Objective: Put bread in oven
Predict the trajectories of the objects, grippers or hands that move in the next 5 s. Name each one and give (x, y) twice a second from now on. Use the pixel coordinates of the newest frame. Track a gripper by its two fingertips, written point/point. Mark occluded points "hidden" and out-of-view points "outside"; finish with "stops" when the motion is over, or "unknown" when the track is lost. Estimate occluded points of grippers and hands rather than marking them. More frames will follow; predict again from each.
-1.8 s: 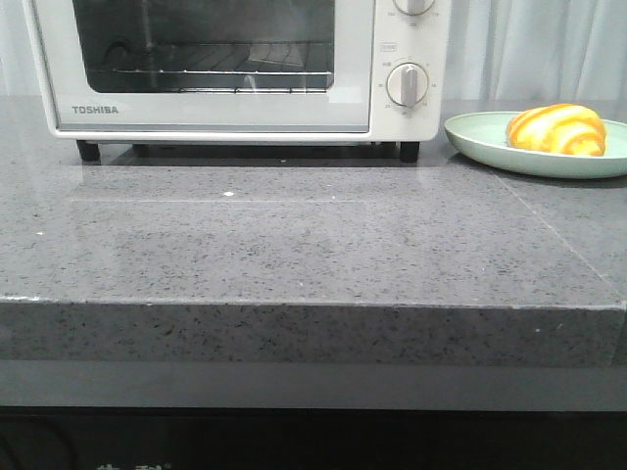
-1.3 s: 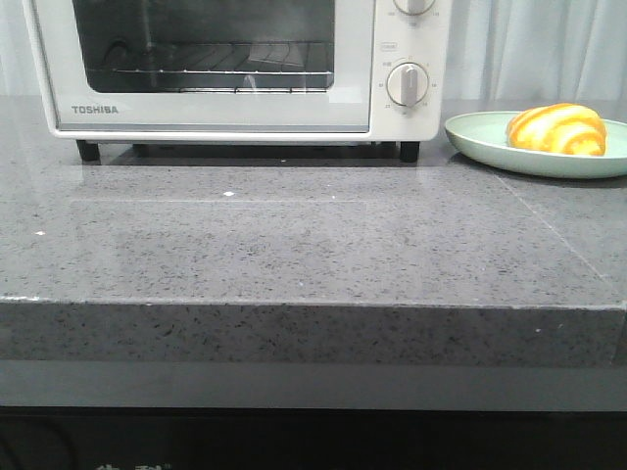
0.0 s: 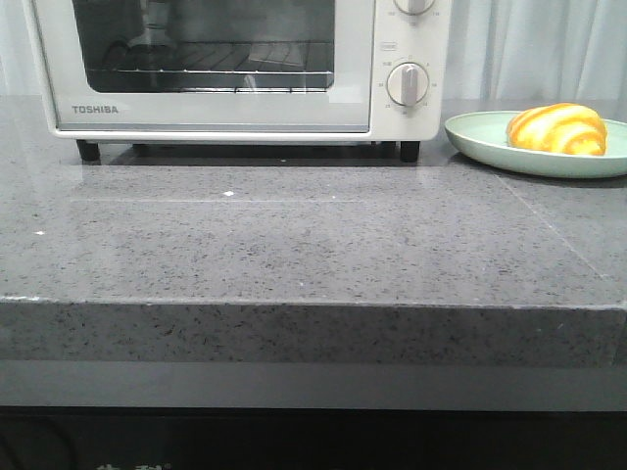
oven door with glass window: (206, 63) (206, 63) (206, 63) (206, 63) (206, 63) (205, 63) (201, 62) (194, 105) (194, 170) stops
robot's right gripper: outside outside outside outside outside outside outside outside outside outside (599, 76)/outside

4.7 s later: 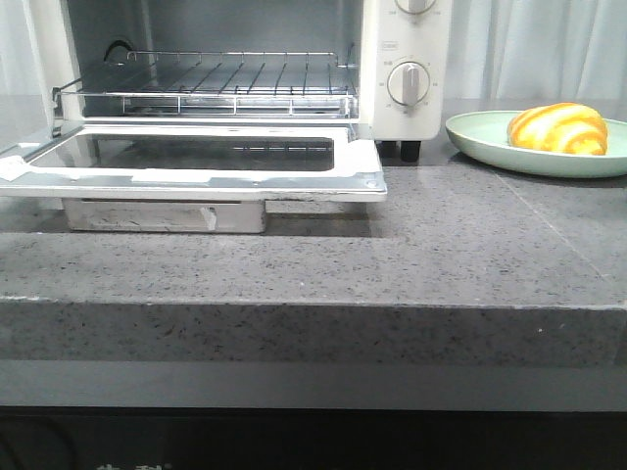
yellow croissant: (557, 131) (558, 131) (556, 128) (552, 125) (579, 54) (607, 9) (573, 5) (301, 43) (276, 47) (254, 49) (258, 43)
robot's right gripper: outside (575, 99)/outside (546, 142)/(607, 150) (552, 147)/(593, 152) (580, 72)/(622, 77) outside outside (311, 62)/(361, 66) (230, 57)/(277, 64) (242, 65)/(283, 70) (229, 60)/(292, 69)

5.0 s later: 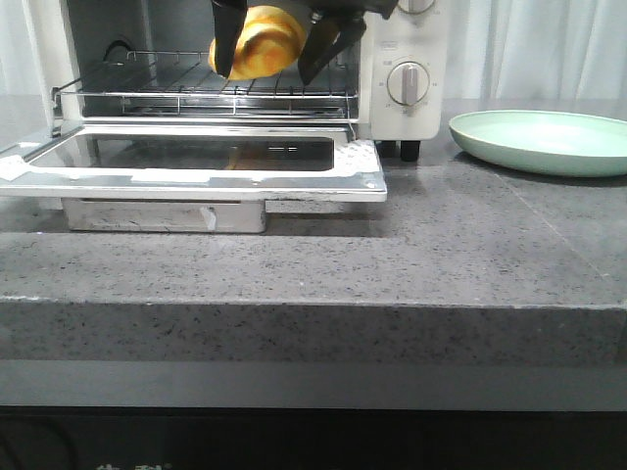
yellow croissant: (258, 43) (264, 58) stops
robot's right gripper: (229, 60)/(292, 69) (233, 64)/(301, 69) outside outside outside stops

